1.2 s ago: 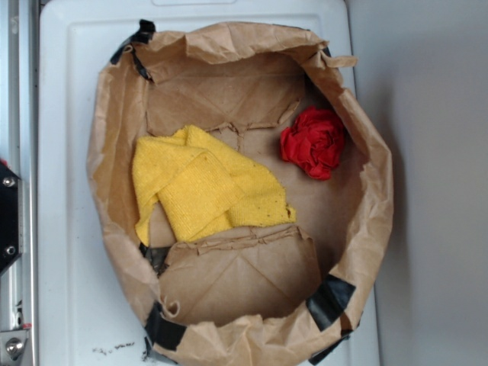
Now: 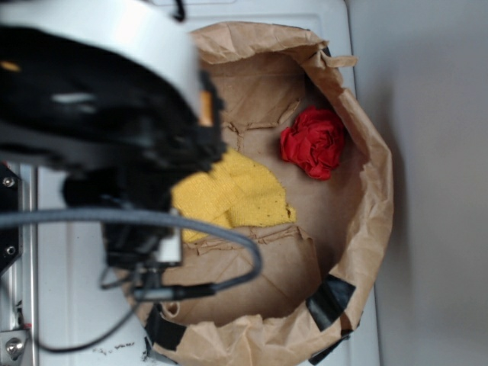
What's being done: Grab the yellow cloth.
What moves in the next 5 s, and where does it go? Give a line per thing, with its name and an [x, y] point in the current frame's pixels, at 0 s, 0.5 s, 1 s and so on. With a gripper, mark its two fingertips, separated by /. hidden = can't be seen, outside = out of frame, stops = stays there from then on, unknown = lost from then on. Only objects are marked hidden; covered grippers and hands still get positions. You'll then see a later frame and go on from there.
yellow cloth: [204, 185] [204, 185] [204, 185] [204, 185] [204, 185] [204, 185] [204, 185] [205, 185] [205, 183] [200, 180] [192, 178]
brown paper bag: [239, 194] [236, 197] [232, 201] [230, 201] [233, 200] [234, 198] stops
black robot gripper: [149, 126]/[145, 194] [118, 160]/[115, 215] [39, 191]/[37, 237] [36, 188]/[31, 237] [67, 170]/[57, 227] [128, 156]/[120, 212] [190, 143]/[183, 197] [220, 143]/[213, 185] [223, 149]/[218, 171] [205, 146]/[202, 159] [180, 139]/[178, 153]

